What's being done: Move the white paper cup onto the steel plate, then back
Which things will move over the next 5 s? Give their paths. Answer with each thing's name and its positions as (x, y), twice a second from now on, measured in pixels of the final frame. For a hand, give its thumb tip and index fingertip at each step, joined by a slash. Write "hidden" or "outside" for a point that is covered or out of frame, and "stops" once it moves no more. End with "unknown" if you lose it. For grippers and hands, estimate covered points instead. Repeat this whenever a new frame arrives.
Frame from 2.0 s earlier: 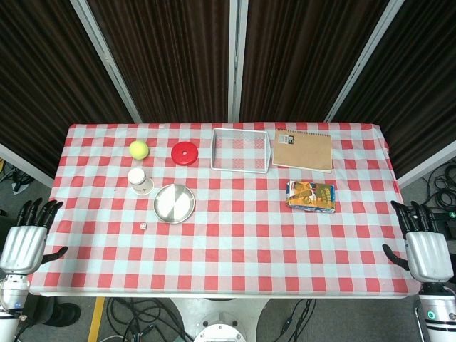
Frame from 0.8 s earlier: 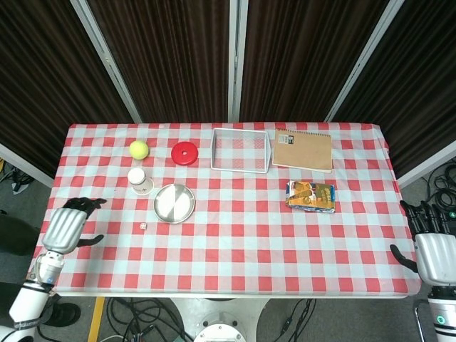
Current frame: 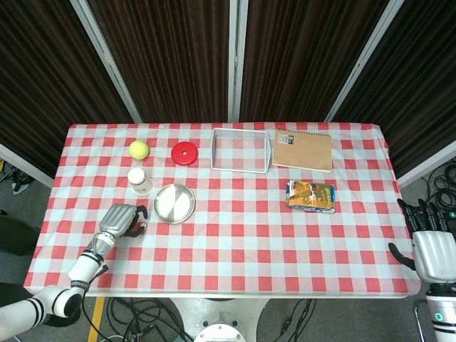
white paper cup: (140, 182) (140, 182) (140, 182) (140, 182) (140, 182) (140, 182) (140, 182) (140, 182) (142, 183) (156, 186) (171, 195)
small white die: (143, 226) (143, 226) (148, 220) (165, 206) (174, 203) (176, 202) (176, 202) (176, 202) (176, 202) (176, 202) hidden
left robot hand: (143, 228)/(146, 217) (142, 230)/(146, 221) (147, 224)/(150, 215) (163, 211)/(167, 201) (165, 206)/(168, 193) (138, 195)/(136, 172) (134, 190)/(125, 161) (145, 189)/(140, 167) (146, 183)/(143, 169) (160, 188)/(159, 173) (176, 199)/(176, 184)
right robot hand: (390, 244)/(398, 199) (391, 244)/(400, 200) (391, 246)/(401, 201) (394, 248)/(405, 204) (395, 249)/(406, 205) (393, 248)/(404, 204) (392, 248)/(402, 204) (390, 249)/(398, 205) (386, 250)/(392, 206) stops

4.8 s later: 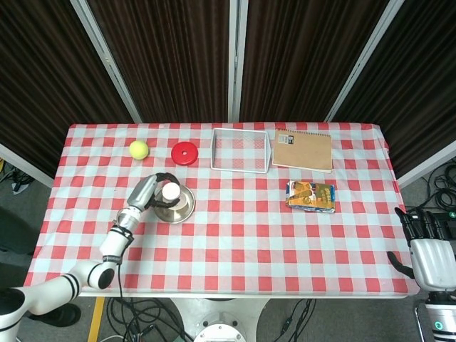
white paper cup: (174, 196) (166, 194) (165, 194) (165, 196) (171, 202) (170, 200) (163, 194) (165, 197) (165, 198) (169, 202) (151, 185)
round steel plate: (175, 204) (171, 201) (171, 201) (172, 201) (174, 203) (172, 202) (167, 198) (168, 199) (171, 203) stops
left robot hand: (178, 199)/(179, 185) (172, 198)/(171, 183) (170, 197)/(169, 182) (171, 199)/(170, 184) (179, 208)/(179, 193) (177, 206)/(177, 191) (171, 199)/(170, 184) (173, 202)/(172, 188) (173, 203)/(172, 189) (176, 206)/(175, 191) (157, 187)/(154, 173)

